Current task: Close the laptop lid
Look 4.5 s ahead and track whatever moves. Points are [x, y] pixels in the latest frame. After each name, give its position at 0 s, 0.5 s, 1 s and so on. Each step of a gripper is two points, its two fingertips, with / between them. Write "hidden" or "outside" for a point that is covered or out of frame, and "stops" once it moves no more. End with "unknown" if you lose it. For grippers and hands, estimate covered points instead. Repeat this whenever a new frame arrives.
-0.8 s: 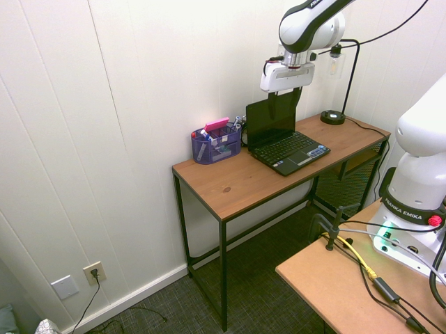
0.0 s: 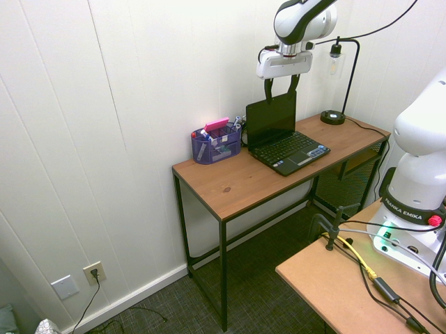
black laptop: [283, 135] [283, 135] [283, 135] [283, 135] [283, 135] [283, 135] [284, 136] [285, 138] [288, 144] [290, 149]
robot gripper: [270, 104]/[289, 99] [263, 95]/[282, 92] [260, 94]/[277, 92] [259, 98]/[273, 96] [257, 101]/[268, 100] [262, 104]/[270, 103] [268, 107]/[272, 106] [274, 113]/[276, 112] [281, 126]/[283, 126] [284, 138]/[286, 137]

